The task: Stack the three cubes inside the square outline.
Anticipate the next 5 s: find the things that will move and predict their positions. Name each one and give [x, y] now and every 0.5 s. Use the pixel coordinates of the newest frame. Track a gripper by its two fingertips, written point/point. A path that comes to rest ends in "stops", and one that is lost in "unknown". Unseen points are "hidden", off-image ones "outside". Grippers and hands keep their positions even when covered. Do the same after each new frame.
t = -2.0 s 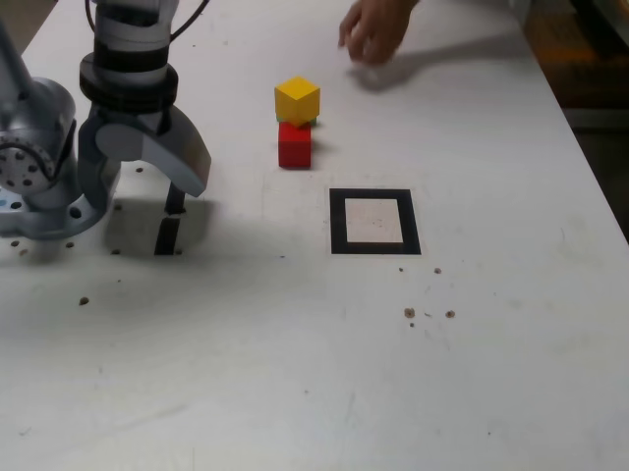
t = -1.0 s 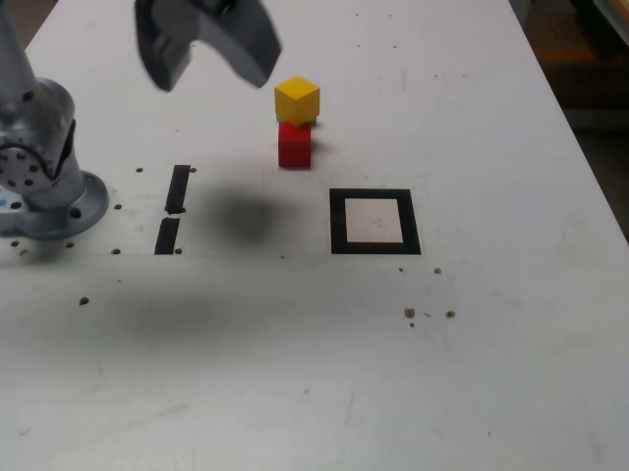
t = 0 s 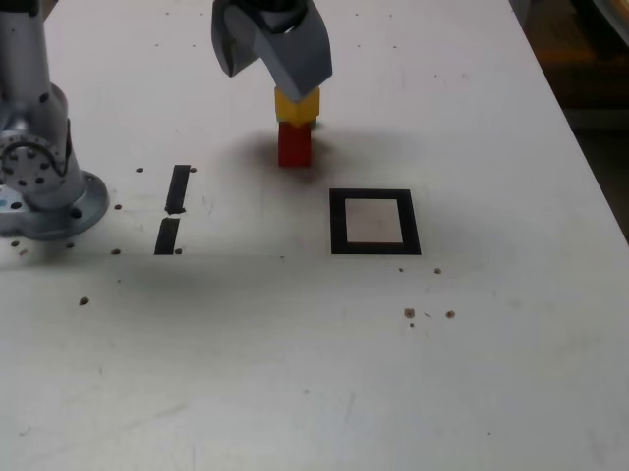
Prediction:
yellow cube: [297, 101] [290, 100] [283, 98] [314, 87] [370, 117] [388, 142] [395, 153] stops
gripper: [305, 121]/[247, 70] [303, 128]/[258, 91] [293, 114]/[271, 97] [322, 88]/[304, 77] [378, 125]/[357, 118] [387, 152]/[368, 145] [429, 167]/[367, 146] [421, 127]/[341, 105] [323, 132]/[248, 117] [318, 156]/[257, 146] [305, 165]/[275, 160]

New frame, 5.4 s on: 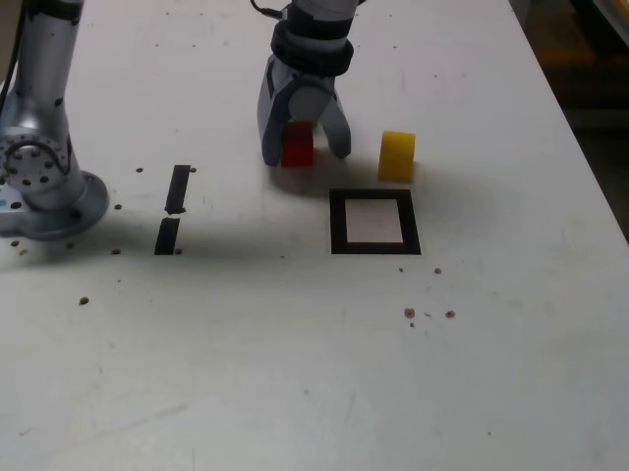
yellow cube: [397, 156] [397, 156] [397, 156] hidden hidden hidden [397, 156] [397, 156] [389, 156] [375, 118] [354, 148]
red cube: [297, 144] [299, 143] [339, 143] [361, 182] [373, 208] stops
gripper: [288, 163]/[278, 162] [282, 160]/[281, 159] [318, 159]/[317, 159] [350, 217]/[348, 217] [373, 231]/[353, 228] [416, 233]/[334, 218] [440, 165]/[356, 153] [421, 169]/[356, 149] [389, 171]/[365, 165] [369, 133]/[356, 129] [344, 162]/[330, 160]

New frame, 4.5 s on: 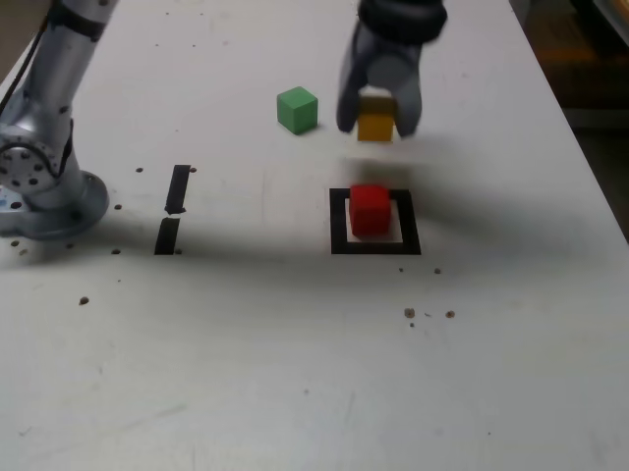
yellow cube: [375, 118] [354, 148] [363, 164] [371, 180] [371, 184] [380, 184] [380, 185] [375, 185] stops
gripper: [369, 133]/[356, 129] [344, 162]/[330, 160] [355, 183]/[341, 181] [361, 193]/[347, 191] [374, 200]/[346, 196] [420, 205]/[345, 194] [394, 200]/[312, 183] [360, 105]/[277, 86] [326, 83]/[256, 77] [328, 104]/[277, 114] [311, 122]/[280, 128]

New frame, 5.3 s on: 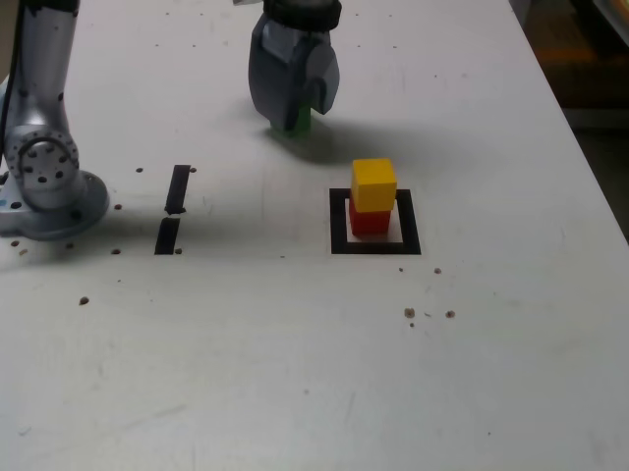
green cube: [292, 114] [298, 83] [340, 83] [372, 120] [373, 144] [372, 153] stops
gripper: [306, 121]/[282, 127] [297, 91]/[279, 93] [344, 87]/[322, 87] [384, 146]/[362, 145] [369, 159]/[348, 156] [403, 165]/[353, 160] [440, 165]/[350, 155] [391, 100]/[291, 94] [271, 128]/[175, 118] [241, 185]/[150, 172] [217, 214]/[128, 197]

